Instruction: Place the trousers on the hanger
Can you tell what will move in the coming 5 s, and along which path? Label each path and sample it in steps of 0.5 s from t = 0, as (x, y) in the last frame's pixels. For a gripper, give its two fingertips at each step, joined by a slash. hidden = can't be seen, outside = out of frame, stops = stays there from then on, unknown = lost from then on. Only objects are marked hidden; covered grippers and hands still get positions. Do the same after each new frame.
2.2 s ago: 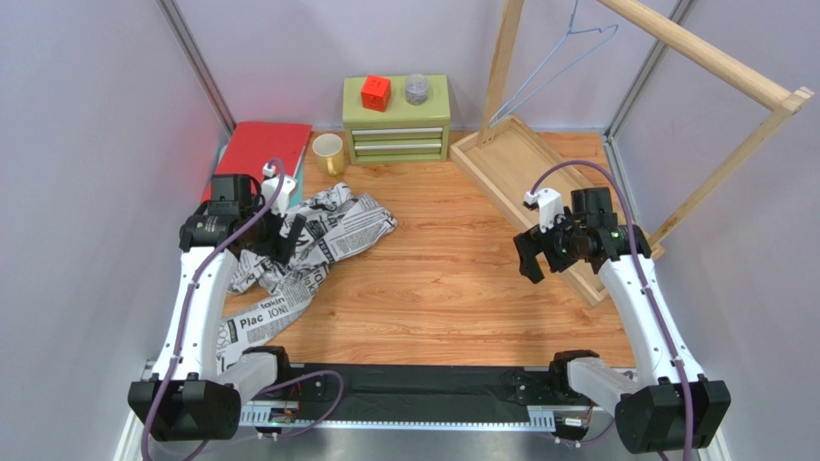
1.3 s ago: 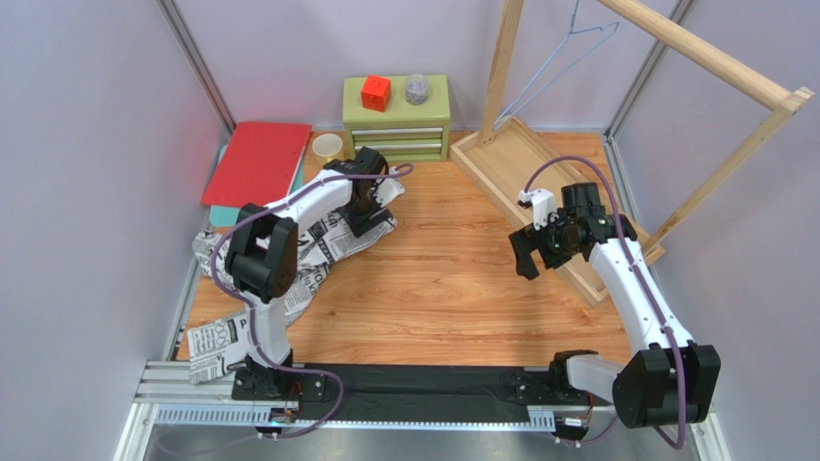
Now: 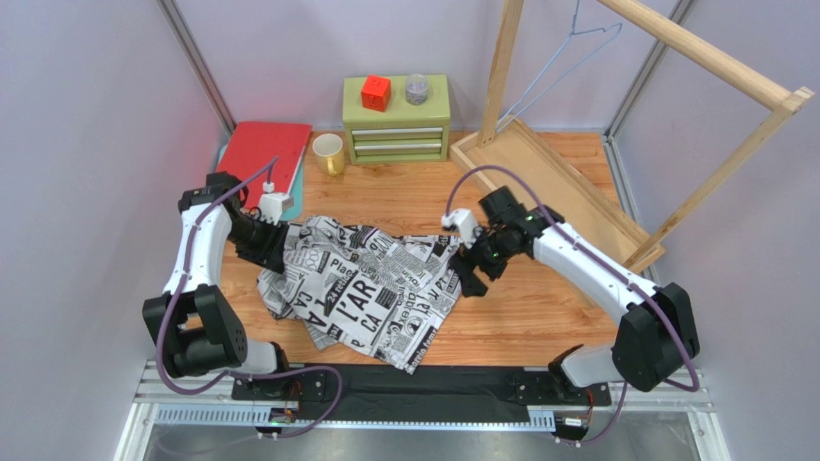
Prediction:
newspaper-print trousers: (364, 284) (364, 284) (364, 283) (406, 266) (407, 265) (397, 260) (378, 249) (380, 237) (391, 243) stops
robot's left gripper: (270, 266)/(283, 271) (257, 259)/(286, 264) (254, 258)/(284, 258) (258, 266)/(285, 270) (311, 289)/(325, 309) (354, 301)/(362, 320) (320, 246)/(320, 246) (327, 186)/(340, 198) (322, 302)/(325, 323) (340, 300)/(340, 306) (239, 300)/(239, 300)
robot's right gripper: (464, 296)/(479, 272) (413, 361)/(414, 332) (409, 346)/(409, 345) (482, 270)/(489, 260) (489, 313)/(496, 288) (492, 283)/(492, 283) (474, 243)/(474, 243) (511, 209)/(511, 208) (518, 219)/(519, 219) (519, 222)/(519, 222) (540, 237)/(540, 237)

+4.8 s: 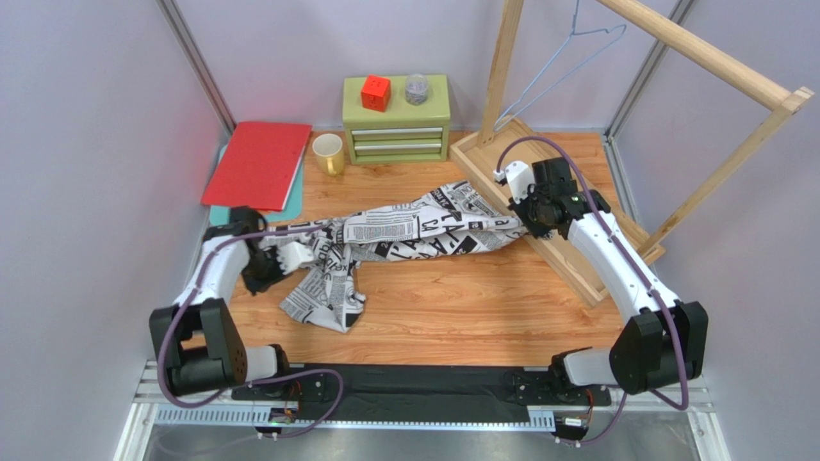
newspaper-print trousers: (391, 246) (395, 250) (395, 250) (385, 244) (382, 240) (401, 246) (391, 265) (403, 267) (398, 269) (397, 268) (391, 260)
robot's left gripper: (266, 292)/(266, 292) (272, 271)/(279, 284) (309, 271)/(318, 283) (280, 267)/(280, 267) (188, 230)/(188, 230) (153, 244)/(153, 244) (196, 253)/(196, 253) (228, 305)/(233, 317) (218, 265)/(231, 287) (218, 288)/(218, 289) (178, 223)/(178, 223)
robot's right gripper: (531, 226)/(531, 226) (542, 244)/(542, 244) (539, 241)/(540, 241) (540, 236)/(540, 236) (551, 237)/(551, 236) (563, 266)/(563, 266) (561, 253)/(562, 253) (579, 250)/(579, 250) (575, 257)/(575, 257) (571, 254)/(571, 253) (578, 222)/(578, 222)

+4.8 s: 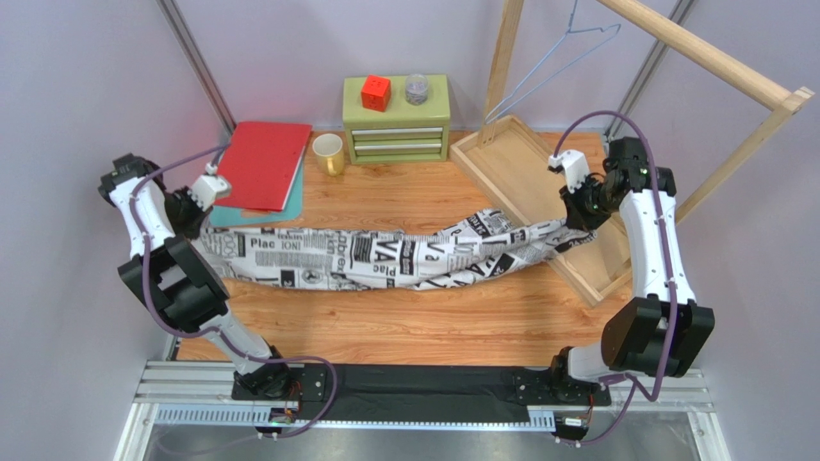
newspaper-print trousers: (384, 256) (403, 268) (409, 269) (404, 277) (405, 287) (405, 287) (407, 288) (406, 283) (405, 281) (405, 291) (405, 297)
robot's left gripper: (197, 237)/(197, 237) (194, 308)/(194, 308) (184, 237)/(184, 237) (194, 307)/(195, 309) (232, 257)/(248, 289) (234, 271)/(248, 290) (231, 326)/(234, 329) (202, 275)/(212, 290) (207, 275)/(223, 294) (218, 307)/(228, 316) (216, 249)/(234, 271)
robot's right gripper: (571, 225)/(571, 225) (571, 308)/(571, 308) (579, 233)/(579, 233) (572, 327)/(574, 319) (566, 288)/(576, 252) (533, 306)/(538, 293) (545, 327)/(550, 313) (545, 321)/(550, 308) (537, 298)/(541, 288) (529, 324)/(530, 319) (506, 266)/(514, 245)

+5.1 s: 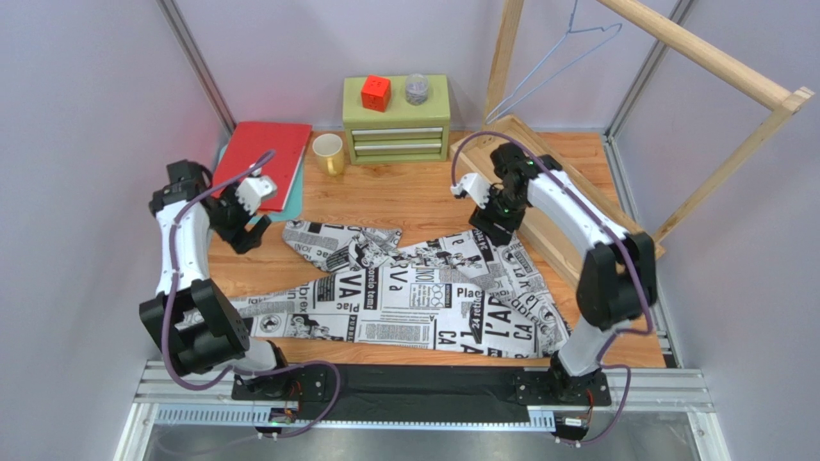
newspaper-print trousers: (405, 297) (405, 297) (405, 296) (407, 292) (405, 286) stops
robot's left gripper: (242, 222)/(260, 244) (278, 206)/(298, 220) (312, 211)/(327, 227) (318, 227)/(318, 227) (251, 215)/(251, 215) (222, 172)/(222, 172) (220, 260)/(230, 268) (214, 202)/(222, 210) (227, 241)/(233, 248) (244, 253)/(244, 253) (234, 237)/(239, 245)
robot's right gripper: (496, 245)/(505, 226) (482, 232)/(490, 212) (489, 244)/(489, 244) (501, 231)/(502, 231) (542, 235)/(542, 234) (549, 232)/(550, 232) (551, 232)/(551, 231) (550, 229)/(550, 228) (551, 226)/(551, 226) (556, 225)/(557, 225) (558, 225)/(559, 224)

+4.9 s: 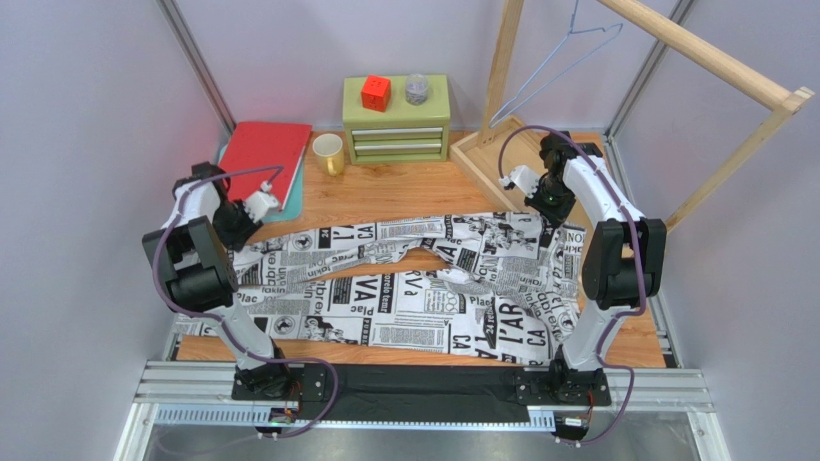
newspaper-print trousers: (404, 284) (404, 284) (404, 284) (402, 276) (402, 289) (400, 304) (400, 312) (400, 316) (400, 316) (400, 316) (410, 305)
robot's left gripper: (236, 244)/(241, 251) (227, 238)/(233, 247) (226, 252)/(230, 258) (223, 222)/(223, 222) (187, 222)/(187, 222) (206, 299)/(206, 299) (164, 274)/(164, 274) (191, 334)/(191, 334) (173, 315)/(193, 338) (240, 319)/(252, 340) (256, 291)/(265, 308)
robot's right gripper: (559, 225)/(559, 224) (558, 225)/(558, 224) (557, 225)/(558, 224) (555, 213)/(555, 213) (563, 240)/(563, 240) (565, 325)/(565, 324) (563, 287)/(563, 287) (565, 336)/(565, 336) (570, 323)/(572, 295) (547, 308)/(551, 290) (566, 326)/(570, 312)

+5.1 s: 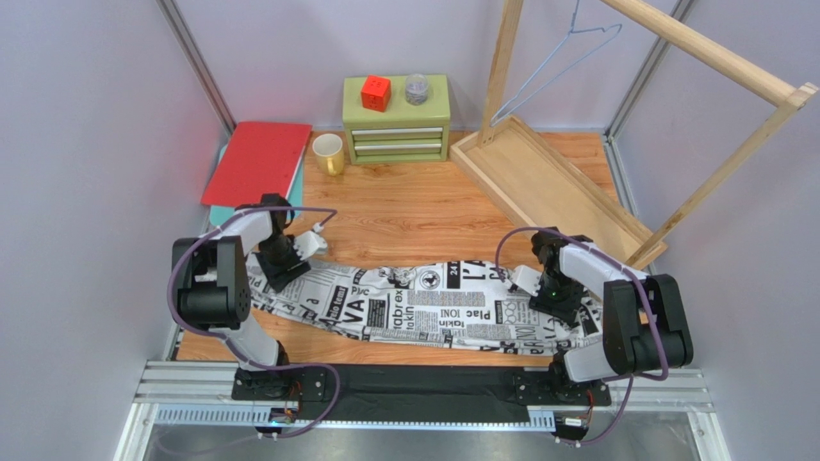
robot's left gripper: (272, 275)/(280, 292) (257, 244)/(277, 253) (230, 236)/(247, 242) (233, 240)/(243, 251) (242, 249)/(246, 257) (241, 257)/(241, 257) (242, 241)/(244, 245) (212, 255)/(228, 260) (217, 271)/(241, 271) (223, 271)/(241, 272) (215, 259)/(215, 259)
robot's right gripper: (571, 323)/(575, 309) (532, 289)/(536, 275) (530, 320)/(533, 312) (550, 318)/(552, 311) (552, 315)/(553, 309) (551, 314)/(553, 308) (551, 313)/(553, 307) (548, 310)/(549, 304) (545, 308)/(547, 302) (543, 305)/(545, 299) (542, 302)/(544, 296)

